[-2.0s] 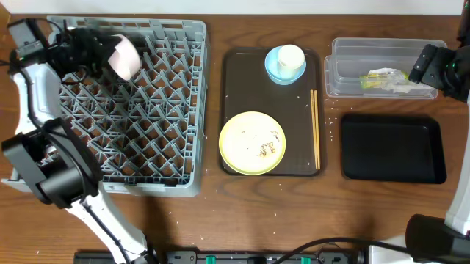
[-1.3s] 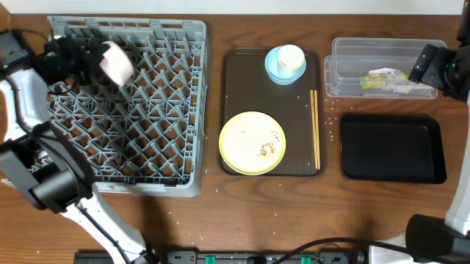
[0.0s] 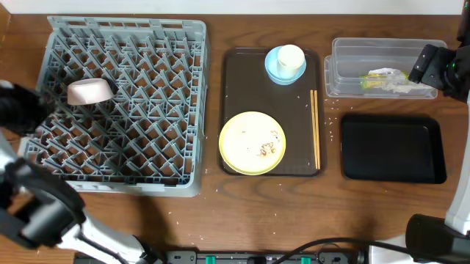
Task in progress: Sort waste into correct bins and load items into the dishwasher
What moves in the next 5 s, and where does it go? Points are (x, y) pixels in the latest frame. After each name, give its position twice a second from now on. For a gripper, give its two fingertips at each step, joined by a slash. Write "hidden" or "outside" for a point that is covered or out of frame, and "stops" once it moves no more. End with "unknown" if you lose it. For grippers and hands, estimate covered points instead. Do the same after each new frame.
robot's left gripper: (50, 96)/(50, 94) (51, 40)/(52, 39) (69, 68)/(71, 67) (73, 84)/(74, 83) (65, 46)/(66, 45) (88, 80)/(89, 78) (78, 100)/(79, 99) (109, 50)/(122, 33) (245, 27)/(269, 30) (296, 41)/(312, 50) (292, 55)/(306, 64)

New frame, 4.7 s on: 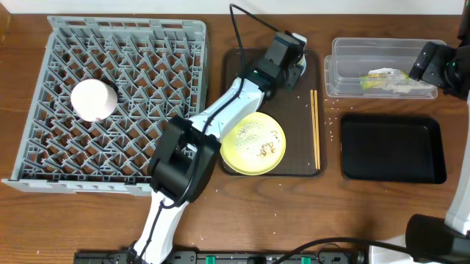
cream cup: (292, 59) (292, 59) (292, 59) hidden hidden hidden (273, 69) (230, 39) hidden hidden hidden
light blue bowl: (285, 65) (285, 65) (285, 65) (279, 66) (271, 68) stops
robot's left gripper: (292, 53)/(307, 62) (290, 59)/(304, 68) (279, 44)/(298, 50) (282, 37)/(304, 39) (271, 62)/(287, 63) (271, 65)/(274, 65) (275, 59)/(277, 59) (237, 19)/(239, 19) (120, 21)/(122, 21) (79, 28)/(81, 28) (70, 37)/(79, 38)
robot's right gripper: (426, 70)/outside (426, 69)/outside (425, 71)/outside (419, 70)/(468, 89) (419, 70)/(467, 89) (419, 70)/(467, 89) (419, 71)/(467, 90) (419, 71)/(467, 90) (418, 71)/(466, 90) (418, 72)/(466, 91) (421, 60)/(469, 79)

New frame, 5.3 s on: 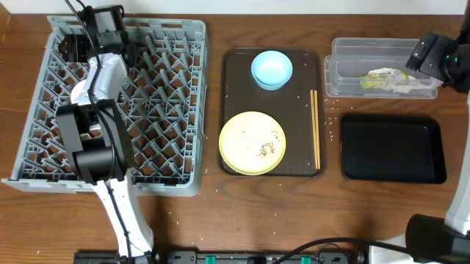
cream cup: hidden hidden (92, 60) (92, 60) (91, 60) (90, 59) (93, 58) (97, 54) (99, 54) (110, 54) (133, 55)
robot's left gripper: (58, 36)/(78, 37) (47, 28)/(76, 31) (62, 33)/(87, 35) (30, 25)/(42, 21) (51, 47)/(53, 46) (63, 43)/(65, 42) (70, 41)/(71, 40) (74, 44)/(75, 43) (73, 33)/(74, 32) (91, 31)/(92, 31) (117, 31)/(118, 31)

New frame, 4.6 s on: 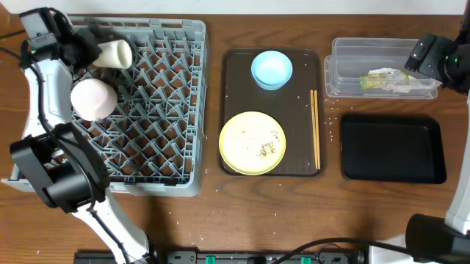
cream cup: (112, 54) (134, 55) (137, 54) (137, 54) (137, 54) (136, 55) hidden hidden hidden (79, 45) (84, 42)
robot's left gripper: (92, 33)/(93, 32) (121, 31)/(123, 30) (120, 23)/(121, 23) (132, 21)/(152, 18) (127, 37)/(149, 35) (123, 41)/(135, 40) (112, 39)/(113, 39) (53, 30)/(55, 30) (62, 43)/(64, 43) (67, 48)/(79, 48) (79, 41)/(95, 41)

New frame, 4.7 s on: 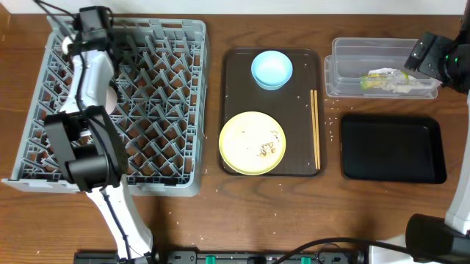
cream cup: (79, 45) (88, 40) (90, 39) (94, 40) (94, 40) (88, 38) (82, 38) stops
robot's left gripper: (75, 47)/(87, 47) (76, 41)/(92, 42) (74, 41)/(90, 41) (70, 3)/outside (84, 19)/(97, 12) (100, 31)/(108, 27) (91, 39)/(96, 36) (91, 41)/(95, 38) (82, 29)/(88, 25) (20, 11)/(28, 6) (33, 9)/(34, 8)
robot's right gripper: (419, 57)/(467, 77) (419, 58)/(467, 78) (419, 59)/(466, 79) (419, 59)/(466, 79) (420, 53)/(468, 73) (419, 56)/(468, 73) (418, 59)/(468, 76) (418, 59)/(468, 76) (409, 58)/(457, 75) (399, 56)/(444, 73) (398, 55)/(442, 72)

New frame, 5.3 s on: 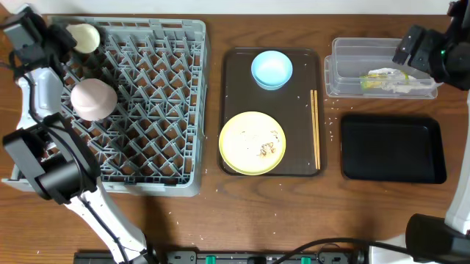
cream cup: (82, 38) (90, 37) (91, 37) (91, 37) hidden hidden (91, 37) (91, 37) (94, 37) (104, 40) (123, 45)
robot's left gripper: (57, 15)/(58, 15) (69, 15)/(70, 14) (99, 8)/(100, 7) (93, 6)/(94, 6) (107, 19)/(108, 19) (128, 19)/(129, 19) outside (85, 8)/(86, 8) (90, 11)/(92, 11) (111, 14)/(113, 14) (118, 22)/(119, 22)

